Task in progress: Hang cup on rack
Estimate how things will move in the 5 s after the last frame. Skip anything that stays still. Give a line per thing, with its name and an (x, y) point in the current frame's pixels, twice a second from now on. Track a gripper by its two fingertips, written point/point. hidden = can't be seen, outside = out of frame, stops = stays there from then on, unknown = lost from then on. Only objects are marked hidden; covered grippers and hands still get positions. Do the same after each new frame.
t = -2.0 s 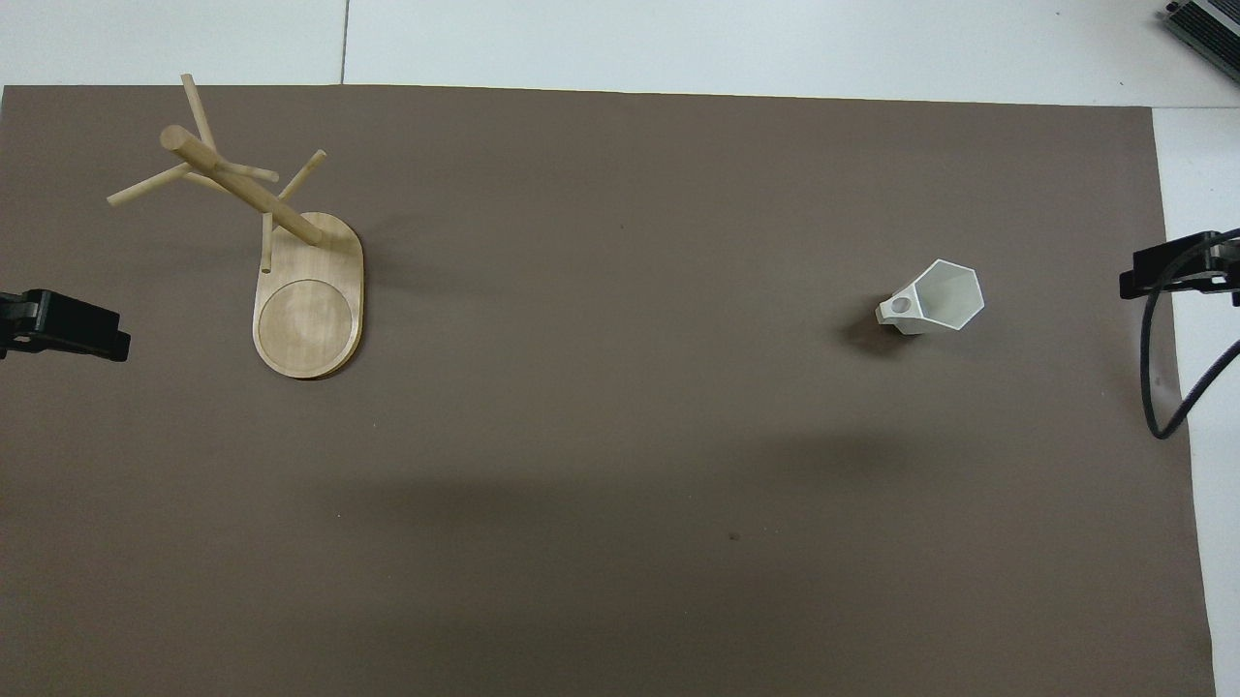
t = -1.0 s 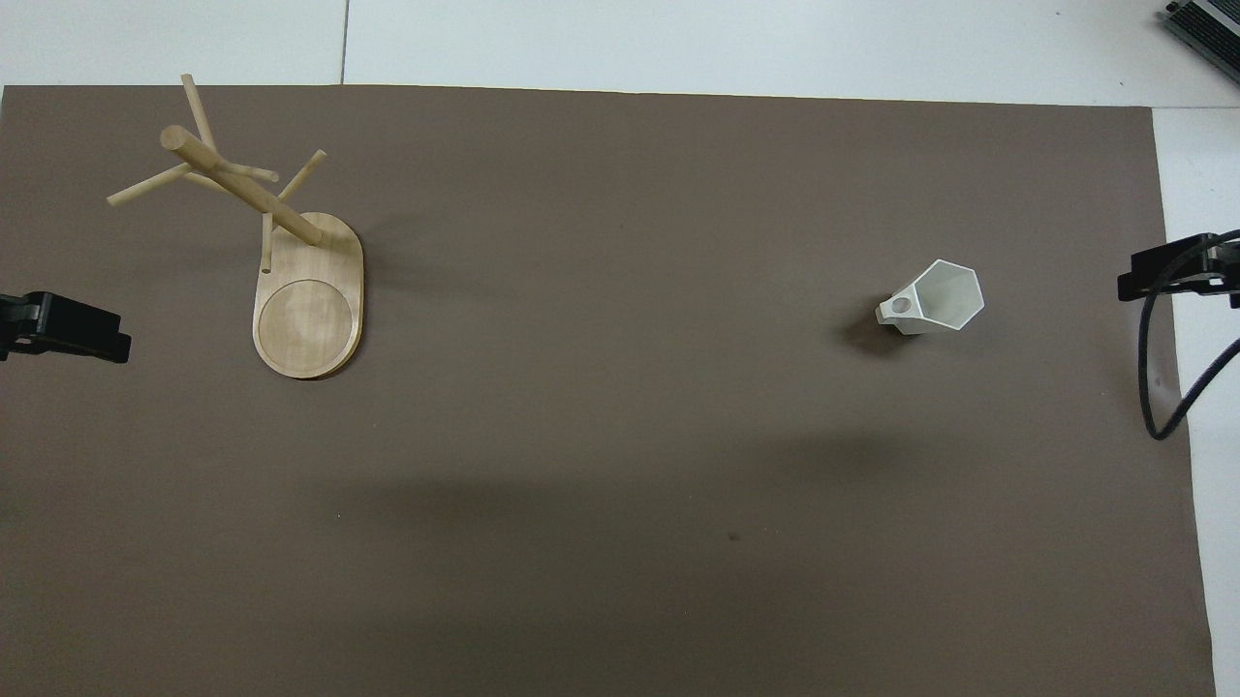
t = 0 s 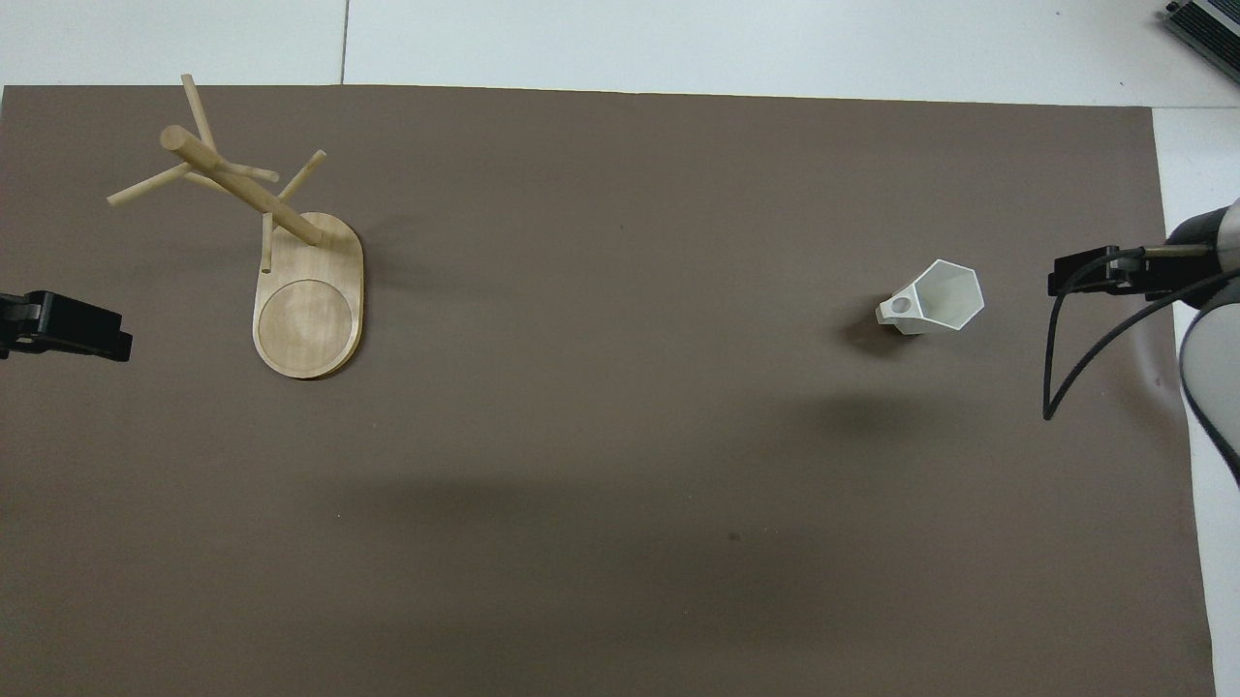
white hexagonal cup: (934, 300) (934, 300) (934, 300) (934, 300) (937, 297) (951, 292) (988, 263) (950, 243) (805, 253) (650, 278) (520, 301)
robot's left gripper: (120, 348)/(8, 347) (130, 353)/(18, 350) (135, 361)/(24, 359) (135, 342)/(24, 339) (134, 322)/(22, 319) (143, 325)/(38, 303) (147, 341)/(59, 288) (169, 342)/(104, 275) (205, 345)/(160, 266) (269, 374)/(238, 279) (287, 371)/(258, 273)
robot's right gripper: (1148, 289)/(1055, 284) (1059, 299)/(982, 296) (1024, 289)/(952, 287) (1005, 291)/(939, 289) (972, 297)/(956, 297) (983, 296)/(981, 296) (1038, 274)/(1035, 274) (991, 248)/(988, 247) (831, 268)/(829, 268) (680, 288)/(677, 287) (562, 307)/(559, 306)

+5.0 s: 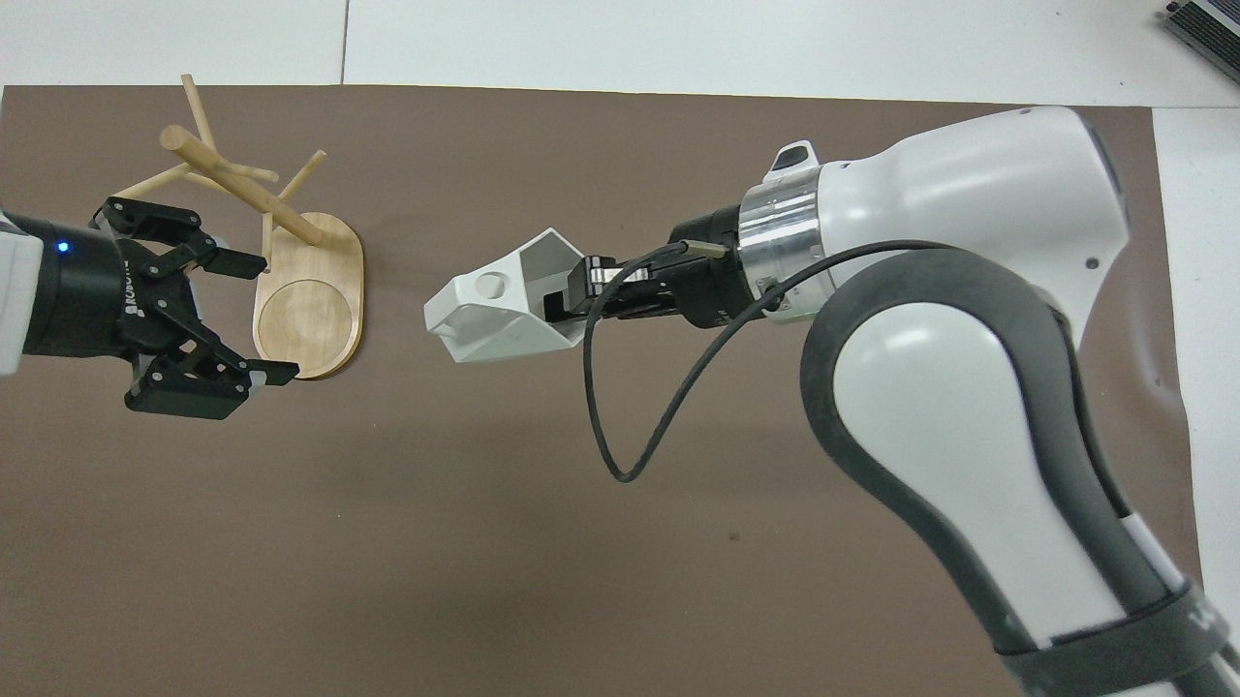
white hexagonal cup: (513, 302) (449, 335) (448, 333) (448, 333) (450, 333) (449, 332) (443, 328) (423, 332) (394, 325) (383, 289) (382, 257)
robot's left gripper: (287, 370)/(258, 273) (332, 372)/(300, 277) (364, 414)/(340, 315) (420, 407)/(393, 305) (441, 411)/(410, 314) (443, 392)/(418, 321) (442, 391)/(414, 321) (427, 388)/(396, 320) (393, 400)/(352, 343) (385, 366)/(333, 324) (409, 314)/(356, 289)
robot's right gripper: (556, 309)/(553, 309) (492, 345)/(489, 344) (492, 342)/(489, 342) (493, 342)/(489, 341) (498, 338)/(495, 337) (497, 342)/(494, 342) (504, 340)/(482, 337) (551, 328)/(476, 314) (672, 256)/(602, 235) (904, 198)/(823, 213) (1138, 169)/(1043, 199)

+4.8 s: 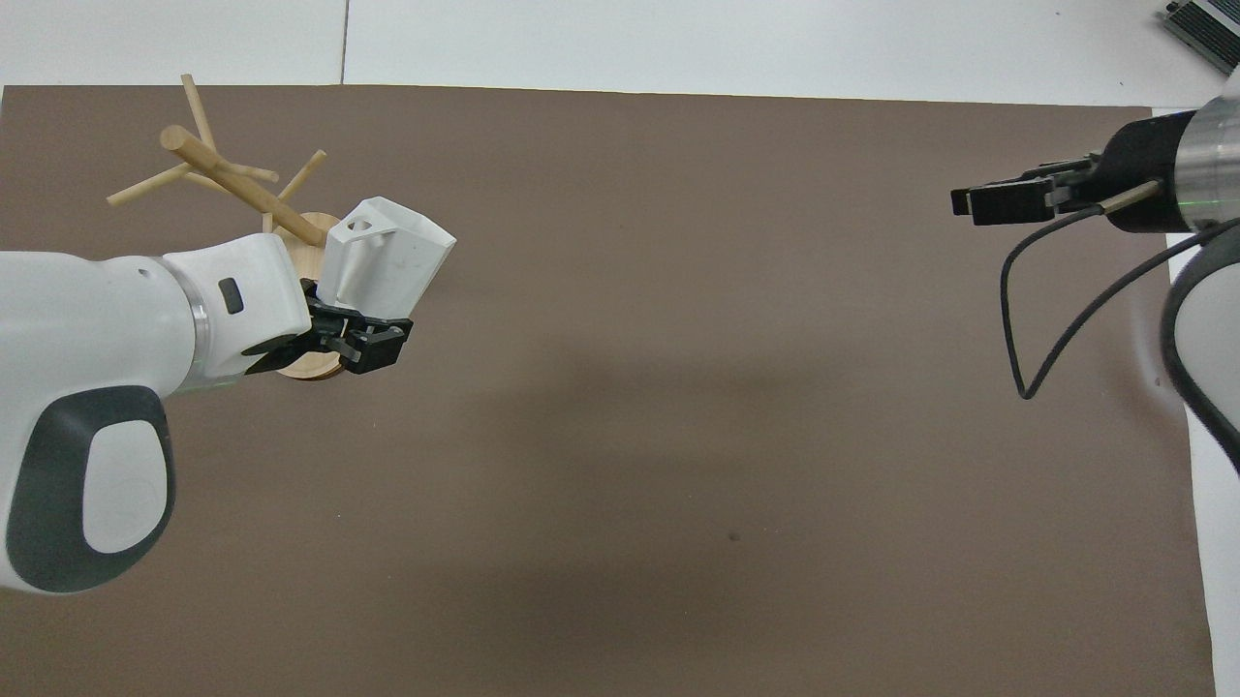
white hexagonal cup: (384, 261) (379, 251) (371, 238) (355, 218) (341, 198) (312, 183) (280, 180) (273, 182) (278, 188) stops
robot's left gripper: (400, 334)/(346, 303) (415, 308)/(362, 290) (403, 300)/(349, 292) (393, 268)/(340, 269) (386, 241)/(335, 247) (365, 227)/(315, 239) (325, 221)/(276, 236) (321, 220)/(266, 238) (320, 238)/(252, 260) (245, 299)/(159, 313) (216, 335)/(116, 332)
robot's right gripper: (1041, 175)/(958, 199) (1213, 177)/(1103, 213) (1177, 275)/(1073, 291) (1162, 292)/(1061, 301) (1183, 302)/(1081, 301) (1208, 304)/(1106, 299) (1209, 304)/(1107, 299) (1198, 302)/(1095, 299) stops

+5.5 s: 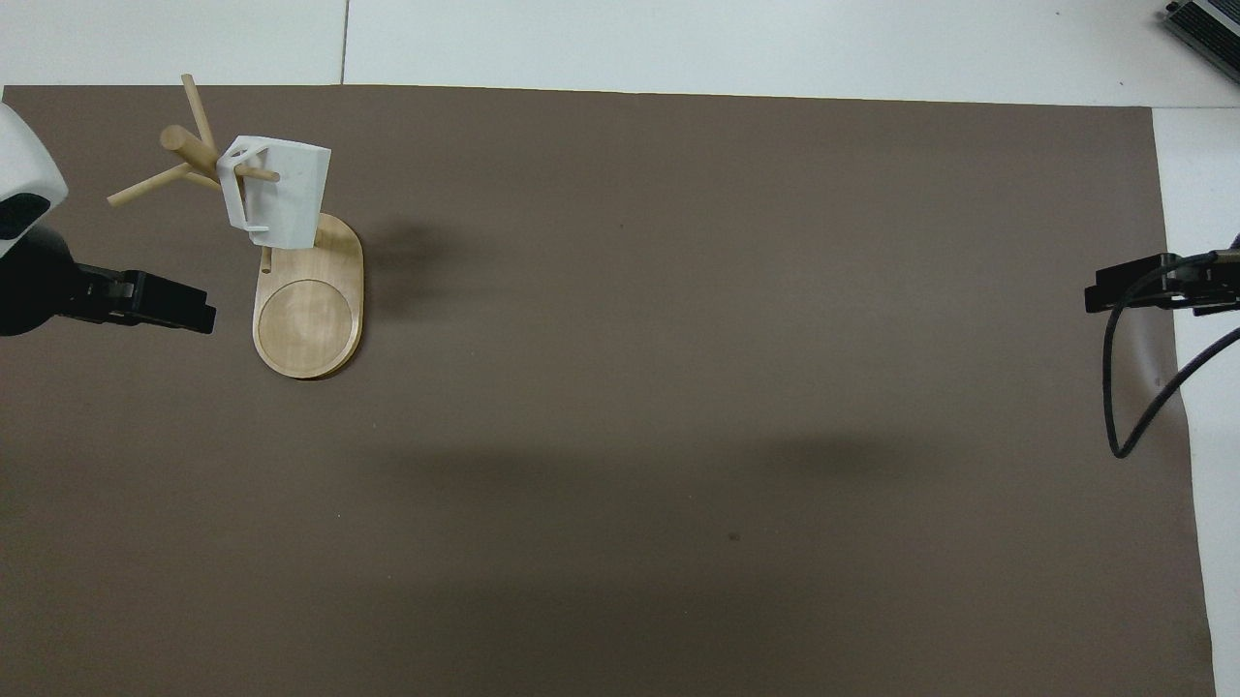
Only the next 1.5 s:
robot's left gripper: (205, 321)/(104, 313) (206, 321)/(105, 312) (203, 319)/(101, 310) (177, 326)/(70, 317)

